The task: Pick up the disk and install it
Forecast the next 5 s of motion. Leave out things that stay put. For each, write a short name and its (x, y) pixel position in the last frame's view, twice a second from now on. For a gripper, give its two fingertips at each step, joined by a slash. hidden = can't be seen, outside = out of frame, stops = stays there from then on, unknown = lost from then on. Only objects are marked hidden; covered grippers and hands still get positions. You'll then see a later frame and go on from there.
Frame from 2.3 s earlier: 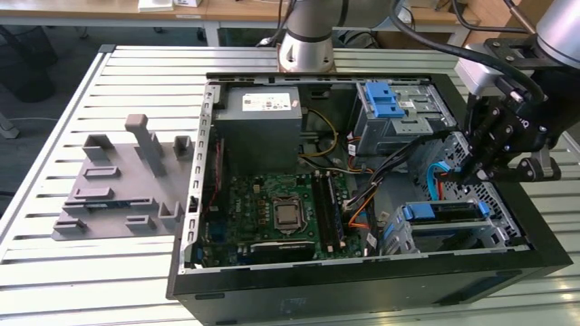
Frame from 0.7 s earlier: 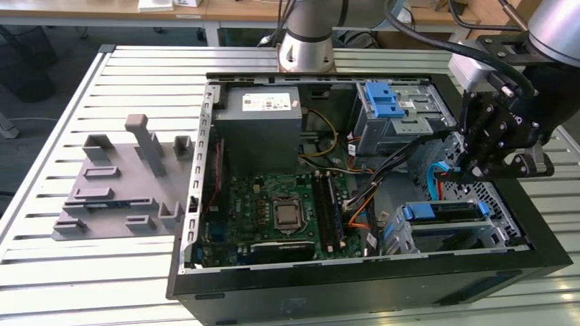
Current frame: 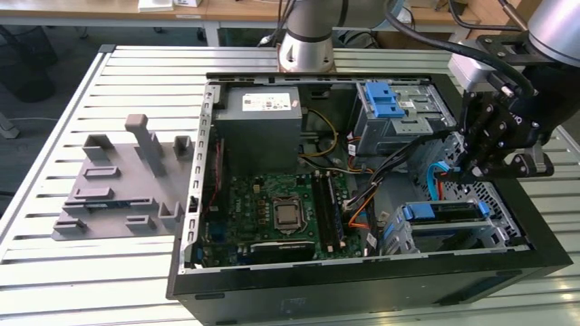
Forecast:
gripper: (462, 169)/(467, 178) (463, 169)/(468, 179) (466, 175)/(471, 185) (464, 176)/(470, 185) (465, 173)/(472, 185) (463, 168)/(471, 182) (462, 170)/(470, 183) (461, 173)/(470, 186) (464, 176)/(468, 183) (464, 181)/(467, 185) (464, 190)/(467, 194)

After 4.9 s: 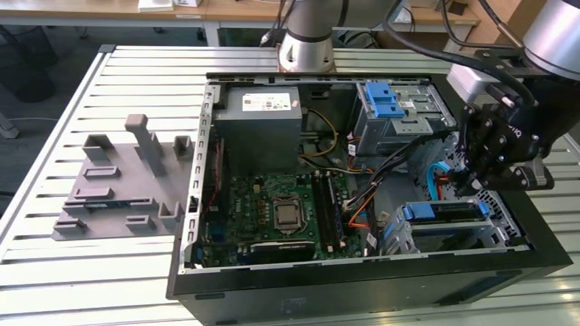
gripper: (464, 188)/(467, 192) (464, 193)/(467, 198) (462, 196)/(465, 200) (462, 196)/(464, 201) (462, 197)/(465, 202) (463, 198)/(465, 203) (463, 200)/(466, 204) (462, 201)/(465, 205) (462, 200)/(465, 206) (462, 197)/(467, 207) (465, 193)/(470, 203)

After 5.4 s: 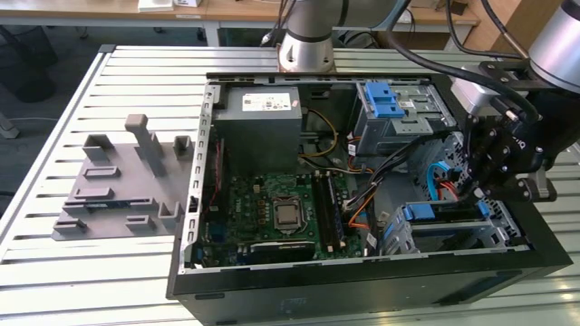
gripper: (466, 193)/(471, 202) (468, 197)/(469, 197) (468, 197)/(468, 197) (468, 197)/(469, 197) (468, 197)/(469, 197) (463, 197)/(463, 198) (466, 193)/(466, 193) (467, 188)/(467, 188) (459, 187)/(460, 187) (462, 180)/(463, 180) (461, 173)/(461, 173)

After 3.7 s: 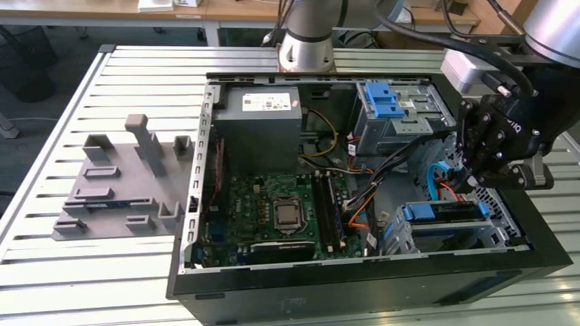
gripper: (463, 188)/(463, 188) (460, 185)/(460, 185) (463, 176)/(463, 177) (461, 172)/(461, 172) (459, 170)/(462, 175) (455, 166)/(461, 175) (452, 165)/(460, 178) (450, 163)/(458, 177) (448, 166)/(456, 179) (446, 169)/(453, 181) (447, 174)/(449, 178)

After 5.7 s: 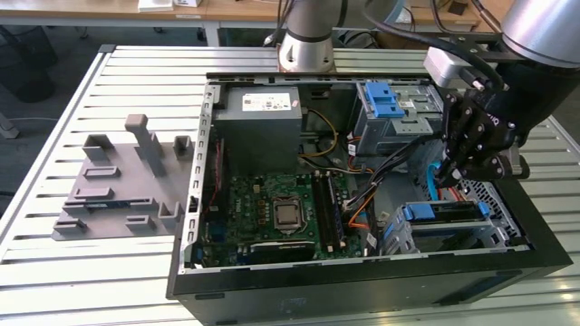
gripper: (446, 178)/(448, 182) (447, 180)/(450, 184) (445, 185)/(447, 189) (447, 187)/(450, 192) (448, 189)/(451, 193) (448, 195)/(450, 200) stops

